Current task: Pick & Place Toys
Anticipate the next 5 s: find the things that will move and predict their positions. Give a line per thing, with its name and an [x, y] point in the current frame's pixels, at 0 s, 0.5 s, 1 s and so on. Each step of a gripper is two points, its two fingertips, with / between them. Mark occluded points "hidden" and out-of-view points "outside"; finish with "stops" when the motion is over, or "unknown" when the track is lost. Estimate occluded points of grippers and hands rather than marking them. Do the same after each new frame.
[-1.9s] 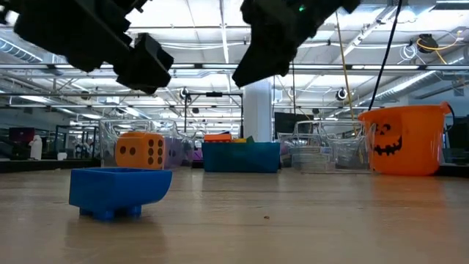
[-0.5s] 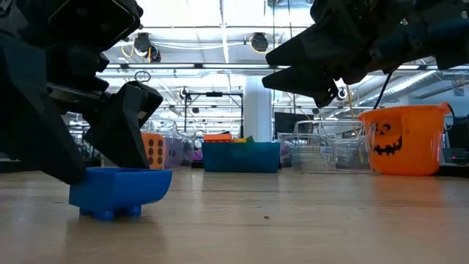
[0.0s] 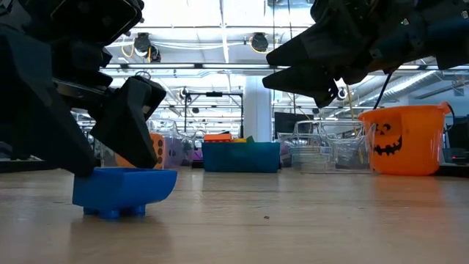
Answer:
blue toy building block: [124, 191] [126, 192] [137, 190] [156, 78] [202, 34] [219, 35] [236, 35] [249, 27] [257, 26] [258, 70] [259, 114]
robot's left gripper: [150, 165]/[89, 169] [158, 196]/[91, 211] [158, 201]/[126, 210] [170, 99]/[152, 92] [212, 50]/[198, 30] [241, 48]/[231, 28] [260, 47]/[251, 27] [263, 58]/[251, 34] [236, 22]/outside outside outside
robot's right gripper: [262, 61]/[260, 83] [263, 65]/[261, 86] [264, 69]/[262, 90] [258, 55]/[250, 63] [237, 30]/[233, 23] [230, 31]/[230, 22] [234, 46]/[235, 38] [238, 37]/[239, 33] [239, 19]/[242, 16] [255, 73]/[257, 73] [252, 116]/[255, 117]

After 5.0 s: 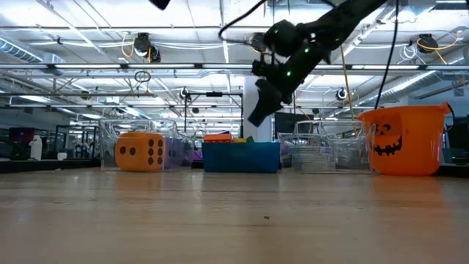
blue toy building block: [259, 114] [264, 143] [267, 146] stops
robot's left gripper: outside outside outside outside [110, 8]/outside [112, 22]/[100, 11] [117, 38]/[104, 28] [121, 53]/[108, 45] [123, 62]/[110, 53] [125, 69]/[114, 61] [122, 69]/[121, 69]
robot's right gripper: [252, 116]/[255, 117] [259, 146]/[261, 145] [258, 129]/[264, 129] [266, 59]/[272, 63] [325, 30]/[327, 39] [345, 50]/[344, 59] [350, 66]/[347, 73] [352, 71]/[348, 77] [357, 78]/[352, 82] [355, 93]/[353, 94] [354, 94]/[354, 94]

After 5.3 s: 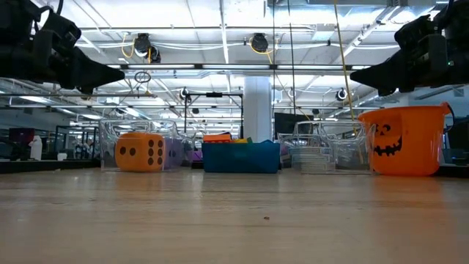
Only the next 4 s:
robot's right gripper: [354, 94]/[354, 95] [355, 94]/[354, 94] [356, 81]/[356, 82] stops

